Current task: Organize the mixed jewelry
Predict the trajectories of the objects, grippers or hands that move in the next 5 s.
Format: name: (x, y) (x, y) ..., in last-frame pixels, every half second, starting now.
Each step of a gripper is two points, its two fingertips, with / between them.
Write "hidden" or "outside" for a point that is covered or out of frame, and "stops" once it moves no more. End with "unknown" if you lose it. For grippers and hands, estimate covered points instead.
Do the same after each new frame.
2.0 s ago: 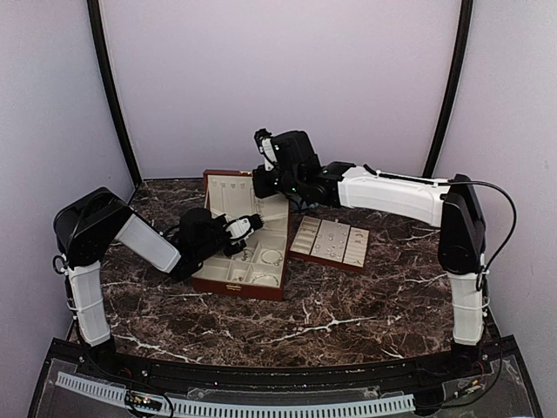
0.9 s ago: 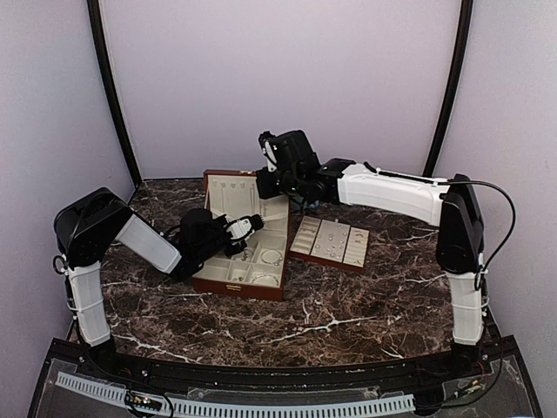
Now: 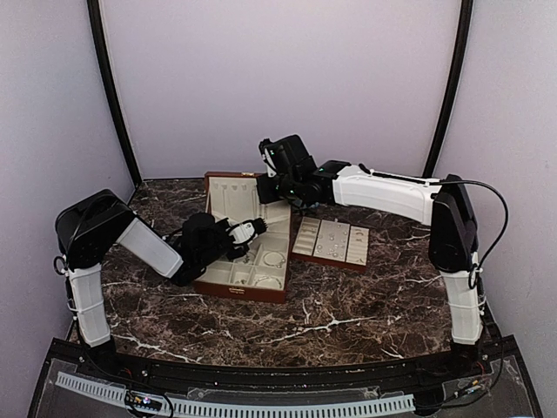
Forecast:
red-brown jewelry box: (245, 239) (253, 242) (260, 246) stops
ring and earring tray: (331, 243) (336, 242) (341, 240) stops
thin chain necklace: (265, 211) (267, 212) (270, 213) (273, 213) (277, 211) (284, 207) (288, 209) stops
robot's left gripper: (253, 226)/(253, 227) (259, 232)/(260, 233) (262, 234)/(262, 235) stops
robot's right gripper: (264, 186)/(265, 186) (269, 186)/(270, 186) (271, 187)/(272, 187) (272, 187)/(273, 187) (278, 189)/(279, 189) (287, 179)/(287, 179) (293, 190)/(294, 190) (296, 187)/(296, 187) (291, 188)/(292, 188) (291, 187)/(292, 187) (296, 187)/(297, 187)

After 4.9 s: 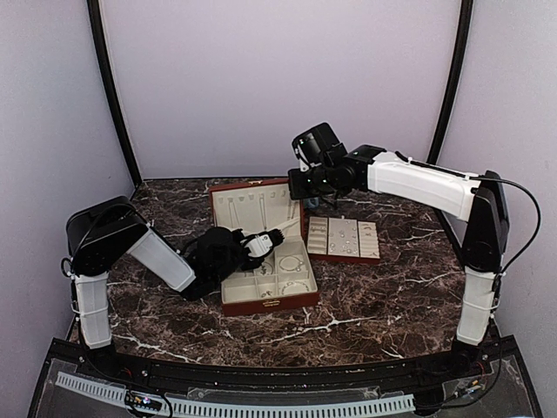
robot's left gripper: (265, 234)/(265, 235) (265, 234)/(265, 235) (265, 234)/(265, 235) (266, 234)/(266, 235) (265, 230)/(268, 235) (266, 219)/(278, 237) (236, 183)/(265, 208) (204, 194)/(233, 208) (177, 207)/(203, 212) (160, 213)/(185, 216) (157, 216)/(183, 220)
robot's right gripper: (296, 187)/(297, 187) (295, 187)/(296, 187) (293, 187)/(297, 187) (292, 187)/(299, 187) (294, 179)/(301, 179) (290, 181)/(298, 181) (293, 174)/(310, 173) (345, 184)/(364, 187) (378, 228)/(396, 233) (382, 251)/(394, 254) (380, 243)/(386, 244)

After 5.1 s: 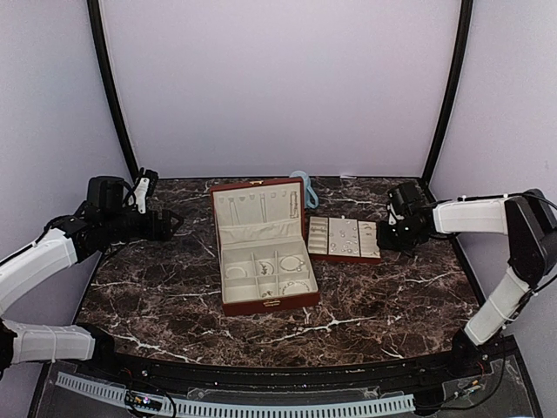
ring and earring tray: (343, 239) (343, 239) (343, 239) (343, 239) (342, 239) (346, 239) (358, 241) (364, 239) (355, 243) (342, 251) (321, 261)
robot's right gripper: (379, 242)/(385, 243) (380, 242)/(384, 243) (379, 247)/(382, 247) (378, 247)/(380, 247) (378, 246)/(380, 246) (382, 246)/(383, 246) (394, 246)/(395, 246) (402, 246)/(403, 246) (395, 250)/(396, 251) (383, 263)/(384, 264) (367, 269)/(368, 270)

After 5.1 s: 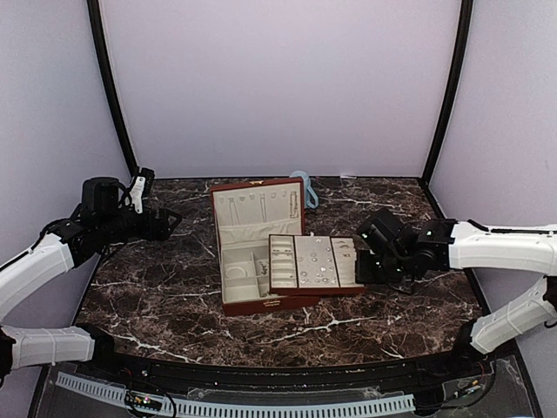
ring and earring tray: (315, 264) (291, 268) (274, 266) (271, 266) (269, 268) stops
robot's left gripper: (156, 212)/(181, 217) (155, 212)/(180, 217) (154, 212)/(179, 217) (153, 212)/(178, 216) (152, 212)/(178, 216) (152, 211)/(177, 216) (151, 211)/(177, 215) (151, 212)/(177, 216) (164, 209)/(189, 206) (190, 180)/(207, 171) (212, 178)/(224, 174)
robot's right gripper: (360, 271)/(361, 271) (336, 274)/(337, 274) (320, 264)/(321, 264) (316, 265)/(317, 265) (312, 268)/(313, 268) (309, 270)/(310, 270) (307, 269)/(314, 268) (312, 261)/(331, 259) (331, 209)/(362, 215) (304, 179)/(325, 186) (279, 171)/(292, 177)

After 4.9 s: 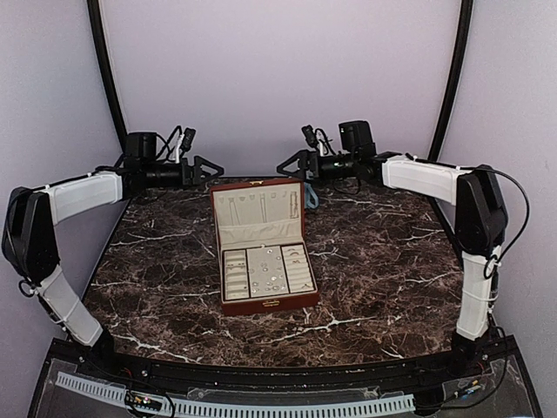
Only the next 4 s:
red-brown jewelry box: (263, 248) (265, 254) (267, 271) stops
robot's left gripper: (211, 177)/(223, 172) (226, 201)/(232, 205) (203, 237)/(211, 247) (216, 278)/(226, 281) (226, 281)/(234, 283) (228, 275)/(245, 280) (204, 231)/(228, 230) (121, 223)/(146, 213) (110, 229)/(139, 224)
robot's right gripper: (279, 170)/(293, 176) (291, 188)/(300, 191) (301, 239)/(316, 237) (299, 269)/(310, 269) (297, 275)/(305, 276) (296, 273)/(307, 274) (312, 219)/(335, 222) (403, 199)/(425, 208) (432, 216)/(458, 225)

